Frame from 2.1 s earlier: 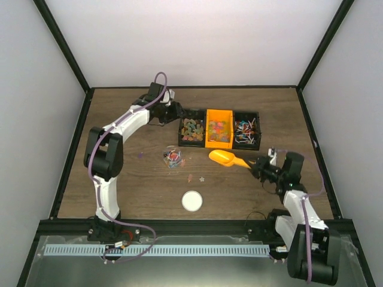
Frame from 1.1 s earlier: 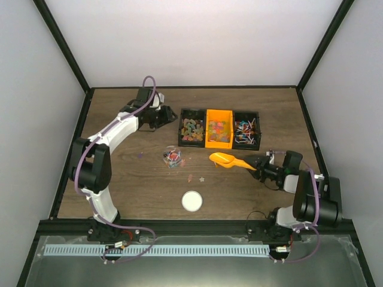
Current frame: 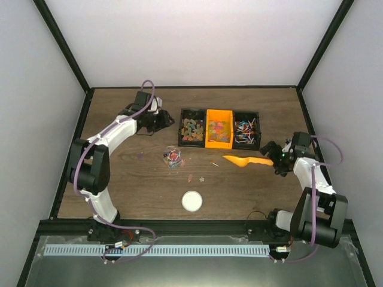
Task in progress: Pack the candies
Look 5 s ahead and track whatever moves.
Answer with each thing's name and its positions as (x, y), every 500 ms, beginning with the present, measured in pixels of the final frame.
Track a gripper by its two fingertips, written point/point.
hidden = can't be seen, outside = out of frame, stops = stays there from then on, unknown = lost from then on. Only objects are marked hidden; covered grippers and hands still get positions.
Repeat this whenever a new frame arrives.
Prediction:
orange plastic scoop: (245, 161) (251, 163) (252, 169) (252, 169) (251, 165) (251, 163) hidden (251, 164) stops
clear jar of candies: (172, 157) (172, 157) (173, 157) (175, 158) (177, 160) (180, 162) (183, 164) stops
robot's left gripper: (166, 124)/(173, 121) (156, 136)/(173, 131) (161, 147)/(170, 145) (162, 152)/(168, 151) (165, 154)/(168, 154) (171, 158)/(171, 159) (168, 159)/(178, 159) (161, 150)/(177, 148) (156, 157)/(171, 154) (155, 162)/(170, 159) (155, 162)/(170, 159)
robot's right gripper: (261, 150)/(274, 165) (268, 147)/(285, 159) (267, 139)/(283, 151) (265, 139)/(280, 151) (265, 139)/(278, 150) (259, 139)/(271, 150) (231, 147)/(244, 152) (207, 194)/(217, 193) (203, 198)/(213, 196) (198, 199)/(206, 197) (202, 197)/(204, 196)

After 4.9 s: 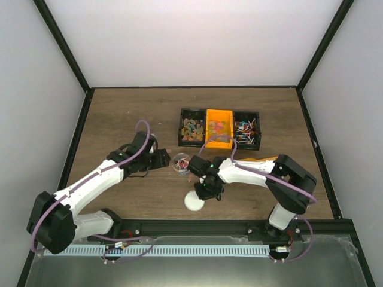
round jar lid: (194, 201) (193, 201) (193, 201) (197, 177) (200, 154) (197, 147) (193, 144) (192, 145) (192, 144) (192, 141) (197, 145)
robot's left gripper: (155, 162)/(170, 159) (153, 161)/(170, 157) (153, 159)/(170, 156) (153, 159)/(170, 156) (168, 143)/(184, 141) (187, 140)/(194, 141) (191, 142)/(194, 142) (192, 141)/(194, 142) (192, 141)/(193, 141) (191, 140)/(193, 140) (197, 138)/(198, 139)
robot's right gripper: (203, 198)/(205, 197) (198, 192)/(199, 192) (197, 195)/(201, 194) (199, 191)/(199, 191) (211, 155)/(211, 155) (205, 142)/(205, 142) (203, 139)/(203, 139) (202, 140)/(202, 140) (201, 140)/(204, 139) (217, 130)/(222, 132) (211, 139)/(214, 139)

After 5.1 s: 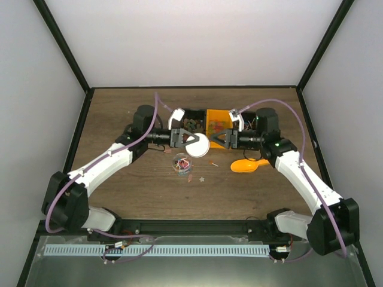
round jar lid: (197, 145) (198, 146) (198, 156) (189, 194) (187, 200) (187, 200) (187, 200) (188, 200) (188, 200) (187, 199) (188, 196)
robot's left gripper: (198, 138)/(199, 139) (200, 139)/(200, 140) (200, 138)/(201, 139) (199, 141)/(200, 141) (192, 139)/(198, 139) (166, 129)/(176, 127) (158, 143)/(168, 140) (157, 145)/(167, 142) (157, 147)/(167, 144) stops
robot's right gripper: (210, 137)/(214, 136) (209, 139)/(210, 136) (208, 142)/(208, 141) (209, 142)/(209, 141) (216, 149)/(217, 149) (189, 183)/(206, 176) (182, 203)/(202, 191) (180, 205)/(199, 193) (178, 208)/(196, 195) (179, 205)/(195, 194) (180, 203)/(196, 191)

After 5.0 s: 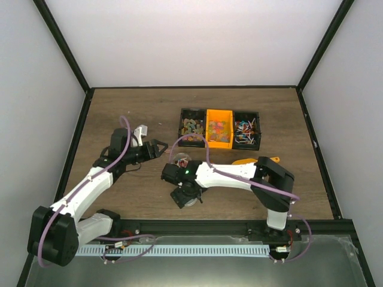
round jar lid: (188, 196) (183, 178) (183, 162) stops
robot's left gripper: (157, 149)/(168, 146) (158, 149)/(168, 145) (152, 154)/(162, 149) (151, 156)/(162, 151) stops
robot's right gripper: (180, 202)/(195, 191) (172, 185)/(189, 174) (176, 165)/(192, 155) (174, 164)/(190, 153) (176, 166)/(191, 155) (175, 164)/(190, 153) (175, 166)/(191, 156) (176, 168)/(191, 157) (175, 168)/(191, 155) (174, 167)/(191, 154) (177, 161)/(194, 149)

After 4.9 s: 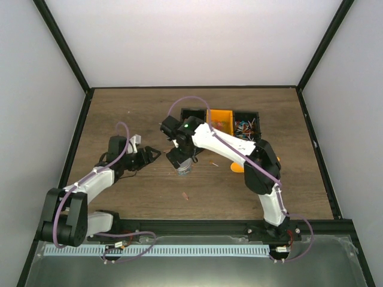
robot's left gripper: (151, 158)/(161, 153) (152, 155)/(161, 150) (152, 155)/(161, 150) (152, 156)/(161, 150) (152, 156)/(161, 150) (152, 156)/(161, 151) (152, 156)/(161, 151) (152, 156)/(161, 151) (151, 158)/(163, 152) (161, 158)/(163, 157) (160, 163)/(163, 161)
robot's right gripper: (176, 163)/(194, 151) (187, 155)/(187, 155) (179, 159)/(179, 159) (183, 164)/(183, 164) (181, 159)/(181, 159) (184, 160)/(184, 160) (182, 147)/(182, 147) (182, 157)/(182, 157) (181, 143)/(184, 143) (186, 150)/(191, 149) (186, 160)/(189, 160)

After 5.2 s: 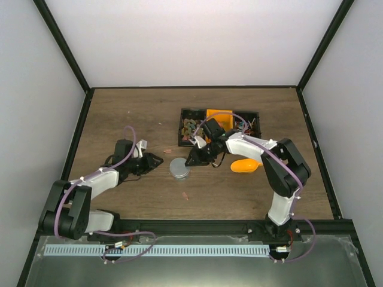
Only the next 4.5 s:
robot's left gripper: (159, 163)/(163, 160) (159, 162)/(163, 160) (161, 168)/(163, 167) (164, 176)/(164, 176) (166, 176)/(166, 176) (162, 180)/(166, 177) (155, 181)/(162, 177) (152, 178)/(166, 169) (149, 179)/(163, 170) (149, 180)/(162, 170)
robot's right gripper: (186, 165)/(189, 165) (181, 160)/(187, 159) (182, 155)/(183, 154) (179, 155)/(180, 155) (178, 159)/(180, 158) (174, 159)/(187, 156) (170, 169)/(184, 155) (170, 174)/(184, 159) (168, 179)/(181, 164) (170, 178)/(182, 164)

